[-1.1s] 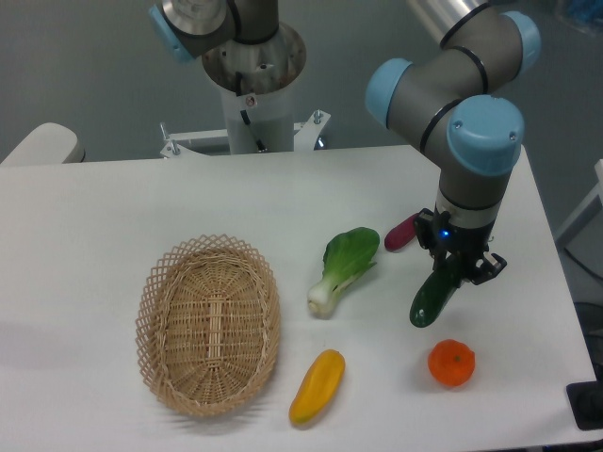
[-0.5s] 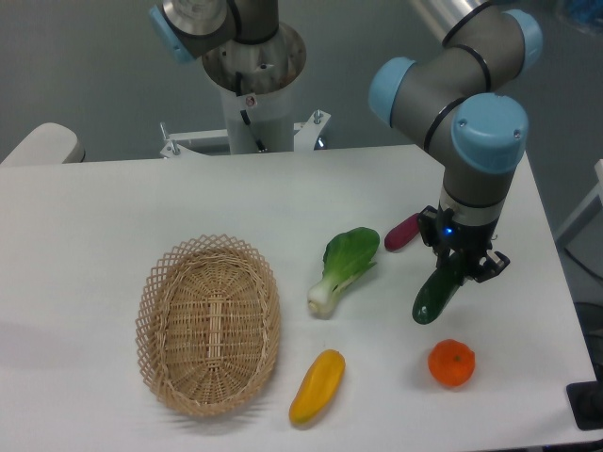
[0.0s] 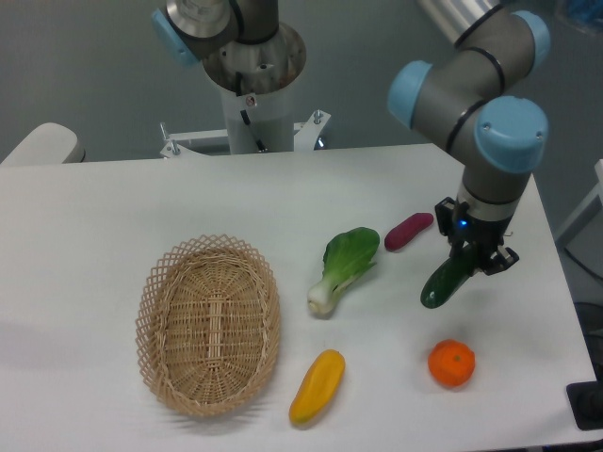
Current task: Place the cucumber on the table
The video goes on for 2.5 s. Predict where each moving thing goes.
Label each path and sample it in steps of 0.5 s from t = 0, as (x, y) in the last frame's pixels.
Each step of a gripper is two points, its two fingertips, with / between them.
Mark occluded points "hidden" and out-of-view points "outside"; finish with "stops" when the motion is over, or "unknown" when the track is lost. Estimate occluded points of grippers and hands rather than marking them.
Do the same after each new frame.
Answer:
dark green cucumber: (450, 277) (460, 268) (448, 272) stops
gripper: (471, 267)/(459, 257) (481, 262)/(473, 251) (464, 265)/(456, 254) (486, 276)/(459, 242) (496, 303)/(459, 267) (498, 319)/(455, 284)

